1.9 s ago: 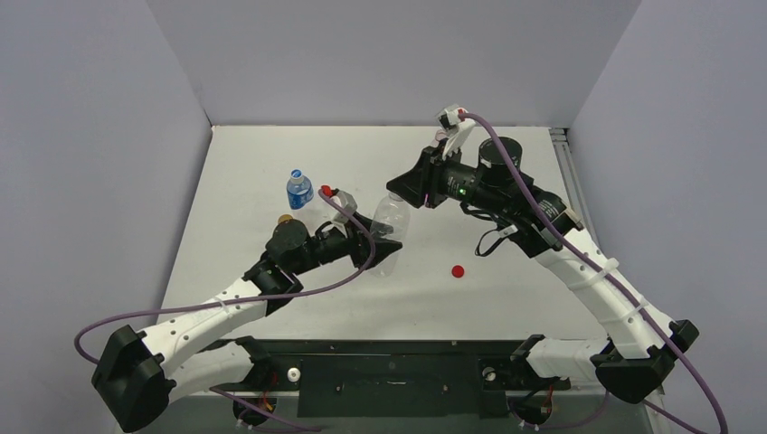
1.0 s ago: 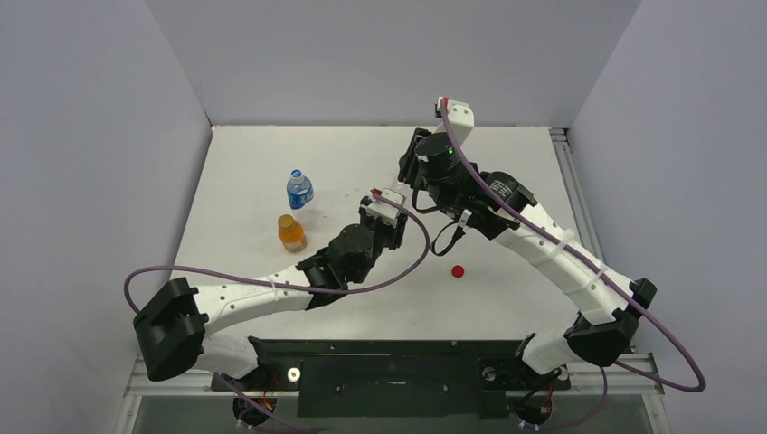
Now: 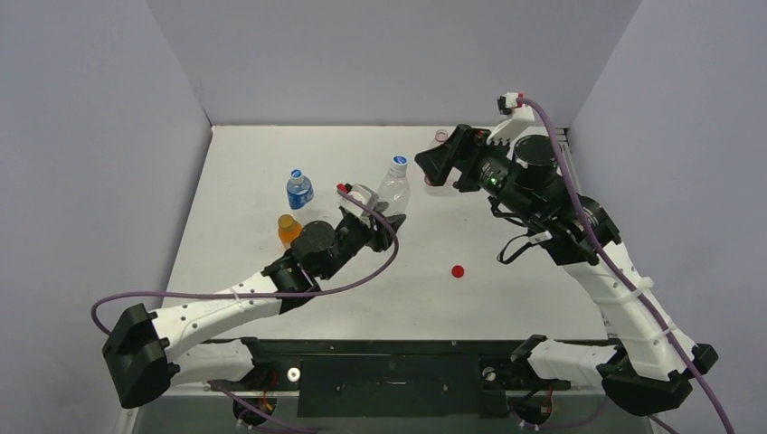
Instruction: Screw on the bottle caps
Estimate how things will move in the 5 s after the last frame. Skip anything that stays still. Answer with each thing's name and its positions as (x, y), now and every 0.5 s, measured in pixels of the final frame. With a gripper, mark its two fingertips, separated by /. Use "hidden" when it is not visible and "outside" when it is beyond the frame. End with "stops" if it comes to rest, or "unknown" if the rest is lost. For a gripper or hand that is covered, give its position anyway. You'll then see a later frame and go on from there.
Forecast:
clear bottle with blue cap: (392, 195) (398, 224) (397, 225) (395, 225) (393, 222) (392, 221) (393, 222) (395, 223) (394, 222) (392, 219) (390, 219)
robot's left gripper: (393, 205)/(405, 213) (405, 225)/(412, 236) (403, 225)/(410, 235) (404, 223)/(410, 233) (402, 220)/(408, 230) (400, 219)/(406, 229) (399, 222)/(405, 232) (402, 228)/(408, 238) (404, 227)/(410, 236) (403, 224)/(409, 233) (397, 221)/(403, 230)
robot's right gripper: (416, 156)/(443, 158) (377, 166)/(398, 160) (368, 172)/(388, 165) (366, 174)/(388, 166) (372, 176)/(394, 167) (380, 181)/(402, 172) (397, 178)/(419, 169) (373, 163)/(395, 159) (367, 169)/(387, 163) (378, 179)/(398, 172) (392, 186)/(412, 176)

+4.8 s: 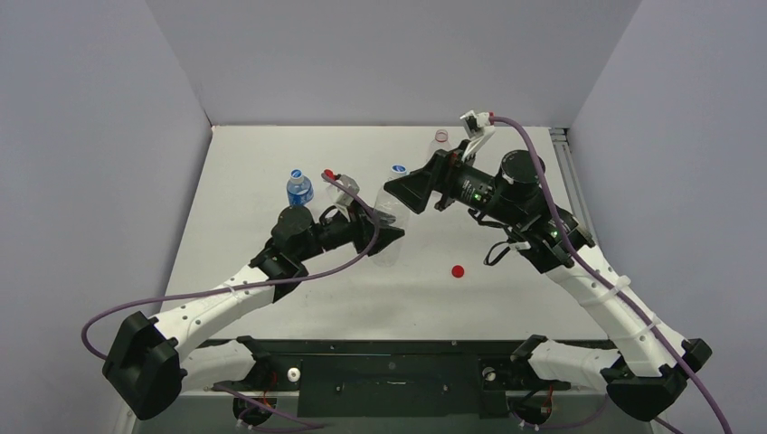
clear bottle with blue cap: (391, 217) (387, 222) (394, 229) (392, 228) (390, 228) (387, 239) (385, 247) (387, 243) (393, 225) (393, 214) (396, 225)
robot's left gripper: (399, 220)/(405, 229) (397, 224)/(402, 234) (403, 230)/(407, 241) (405, 229)/(409, 239) (400, 225)/(404, 235) (395, 239)/(397, 249) (395, 252)/(395, 263) (396, 250)/(396, 262) (393, 228)/(402, 239) (379, 214)/(391, 223) (388, 229)/(396, 240)
robot's right gripper: (386, 184)/(405, 176) (391, 180)/(412, 172) (364, 174)/(386, 166) (360, 177)/(382, 167) (375, 184)/(398, 173) (400, 186)/(419, 176) (399, 203)/(409, 197) (395, 204)/(400, 201) (403, 193)/(409, 192) (400, 184)/(414, 189) (408, 167)/(434, 169)

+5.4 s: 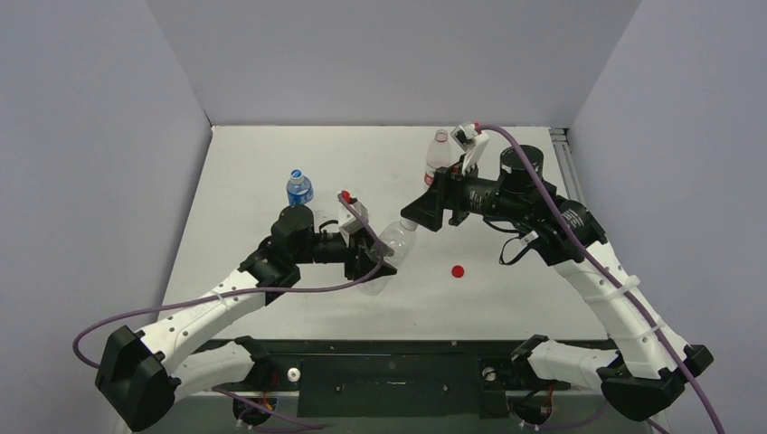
clear bottle with blue cap: (389, 257) (387, 258) (388, 239) (374, 219) (373, 214) (375, 223) (375, 240) (377, 250) (378, 249) (380, 242) (381, 217)
robot's left gripper: (396, 256)/(398, 268) (396, 259)/(397, 271) (393, 242)/(399, 254) (366, 219)/(378, 229) (357, 215)/(370, 223) (366, 223)/(376, 233) (383, 243)/(387, 254) (387, 253)/(387, 265) (389, 253)/(389, 265) (387, 243)/(390, 254) (378, 224)/(388, 234)
robot's right gripper: (402, 210)/(418, 201) (400, 218)/(407, 212) (401, 206)/(406, 203) (387, 189)/(394, 190) (378, 183)/(395, 189) (402, 168)/(426, 170) (395, 208)/(412, 197) (385, 213)/(395, 204) (384, 210)/(390, 205) (387, 200)/(393, 198) (393, 190)/(399, 191)

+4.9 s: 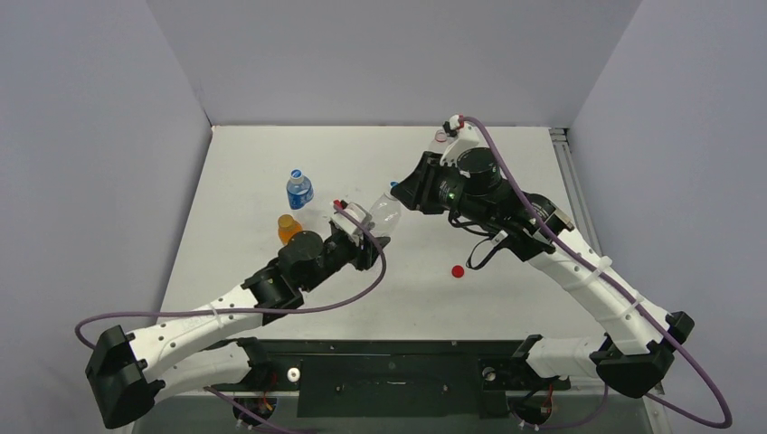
clear bottle with blue cap: (381, 218) (380, 211) (386, 229) (391, 240) (393, 239) (394, 225) (395, 209) (387, 211) (387, 223) (385, 224) (371, 217)
robot's left gripper: (379, 225)/(389, 235) (377, 215)/(386, 225) (400, 240)/(402, 252) (403, 242)/(404, 254) (404, 243)/(405, 253) (398, 225)/(406, 234) (382, 213)/(395, 221) (379, 209)/(391, 220) (386, 224)/(395, 236) (386, 225)/(395, 237) (365, 215)/(392, 244)
robot's right gripper: (393, 191)/(398, 191) (400, 185)/(424, 187) (393, 190)/(409, 184) (391, 188)/(396, 186) (393, 190)/(399, 187) (397, 175)/(404, 175) (401, 176)/(408, 178) (397, 176)/(421, 182) (398, 196)/(415, 195) (397, 202)/(405, 201) (389, 188)/(397, 188)

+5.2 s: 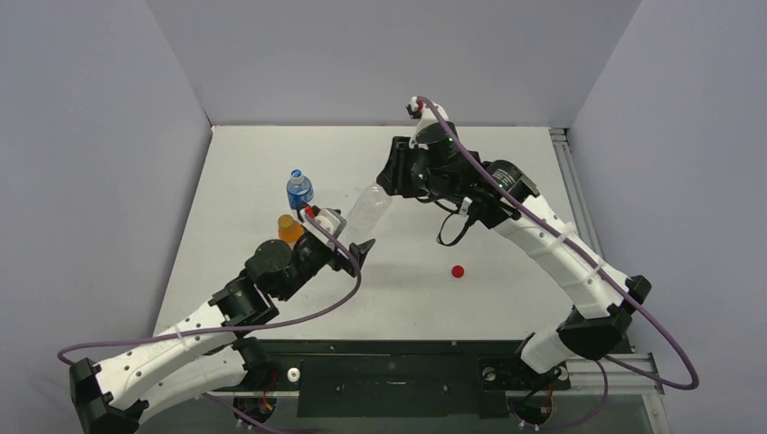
clear bottle with blue cap: (366, 213) (336, 210) (323, 216) (319, 218) stops
robot's left gripper: (343, 212)/(374, 238) (241, 191)/(282, 200) (222, 196)/(263, 201) (219, 196)/(261, 201) (217, 196)/(259, 201) (216, 196)/(259, 201) (217, 196)/(259, 201) (219, 196)/(261, 201) (222, 197)/(264, 201) (230, 194)/(273, 199) (276, 185)/(318, 196)
robot's right gripper: (378, 179)/(387, 179) (334, 179)/(343, 178) (319, 187)/(328, 185) (314, 194)/(322, 192) (312, 196)/(320, 194) (311, 198)/(319, 196) (309, 199)/(320, 196) (305, 197)/(318, 193) (303, 197)/(320, 193) (299, 187)/(329, 180) (392, 138)/(425, 143)

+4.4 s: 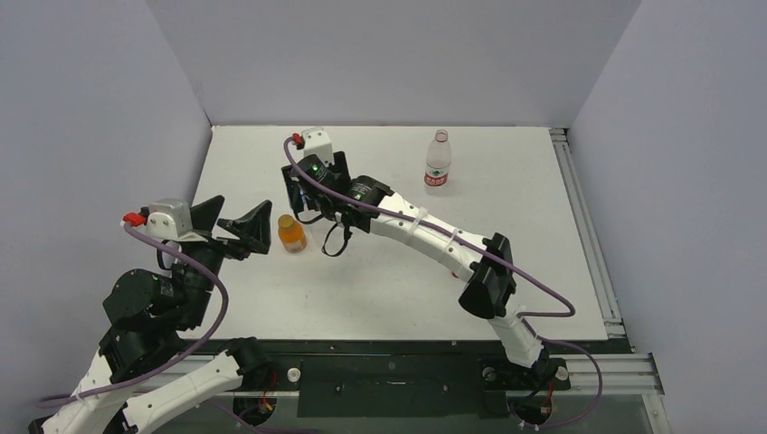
clear bottle with red label: (437, 162) hidden (437, 162) (437, 162) (437, 162) (437, 162) (435, 164) (417, 197) (410, 235) (400, 243) (400, 241)
robot's left gripper: (227, 195)/(269, 200) (266, 187)/(308, 197) (320, 187)/(359, 200) (317, 189)/(354, 199) (317, 188)/(353, 199) (318, 189)/(355, 200) (326, 194)/(360, 205) (362, 199)/(386, 228) (388, 220)/(396, 258) (401, 234)/(403, 272) (405, 245)/(406, 261)
robot's right gripper: (297, 193)/(326, 186) (376, 144)/(410, 146) (427, 138)/(453, 141) (430, 134)/(450, 136) (431, 137)/(444, 138) (436, 133)/(444, 134) (436, 134)/(443, 135) (425, 167)/(432, 167) (423, 206)/(430, 203) (409, 212)/(416, 208) (411, 208)/(417, 204)

